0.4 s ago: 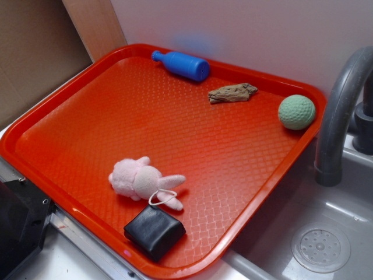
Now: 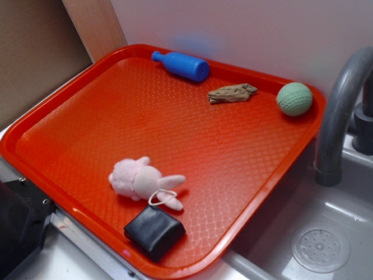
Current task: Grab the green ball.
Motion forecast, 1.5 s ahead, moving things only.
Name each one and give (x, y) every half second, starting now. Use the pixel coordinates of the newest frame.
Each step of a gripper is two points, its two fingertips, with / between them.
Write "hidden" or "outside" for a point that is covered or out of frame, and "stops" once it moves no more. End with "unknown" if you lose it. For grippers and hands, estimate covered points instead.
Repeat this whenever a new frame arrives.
black robot gripper: outside outside (205, 69)/(252, 99) (266, 98)/(309, 127)

